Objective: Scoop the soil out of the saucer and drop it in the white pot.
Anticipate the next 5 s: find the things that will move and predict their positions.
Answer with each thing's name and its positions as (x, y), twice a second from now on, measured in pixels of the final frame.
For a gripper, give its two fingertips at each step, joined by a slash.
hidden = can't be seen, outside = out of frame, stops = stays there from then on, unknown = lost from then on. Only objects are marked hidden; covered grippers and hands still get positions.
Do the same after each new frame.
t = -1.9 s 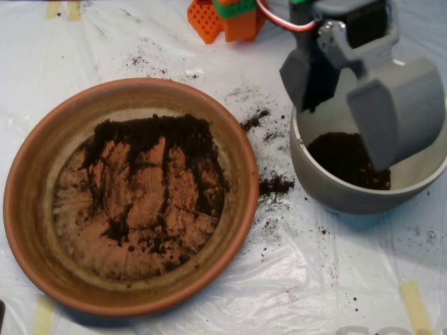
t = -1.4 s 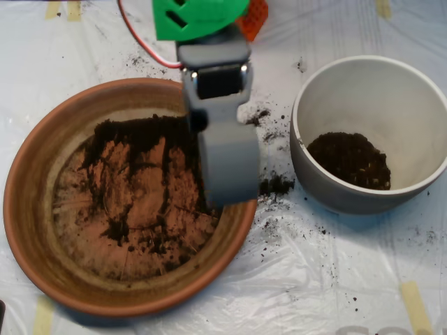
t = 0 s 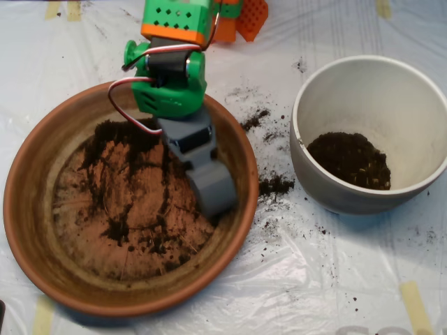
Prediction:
gripper: (186, 154)/(216, 210) (190, 162)/(202, 186) (197, 159)/(203, 168) (217, 155)/(217, 155) (229, 129)/(229, 129) (286, 102)/(286, 102) (366, 118)/(420, 137) (361, 119)/(419, 141) (285, 120)/(310, 143) (187, 129)/(180, 166) (188, 137)/(188, 183)

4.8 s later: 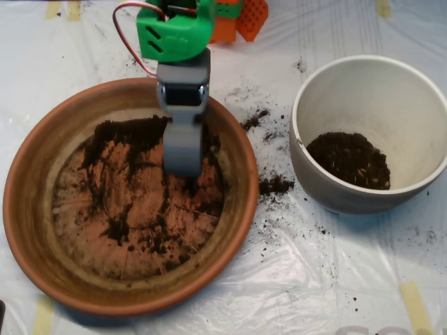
gripper: (190, 131)/(184, 170) (175, 152)/(181, 202) (184, 152)/(196, 199) (178, 147)/(212, 189) (171, 130)/(206, 174) (172, 133)/(208, 173) (169, 149)/(187, 169) (177, 142)/(178, 143) (203, 142)/(204, 144) (241, 120)/(242, 121) (356, 101)/(359, 102)

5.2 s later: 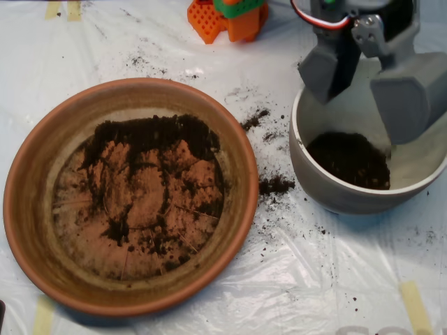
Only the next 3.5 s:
gripper: (359, 104)/(411, 122) (355, 95)/(421, 117) (292, 63)/(336, 70) (250, 61)/(275, 60) (250, 89)/(269, 89) (273, 106)/(285, 108) (265, 112)/(266, 112) (258, 116)/(261, 118)

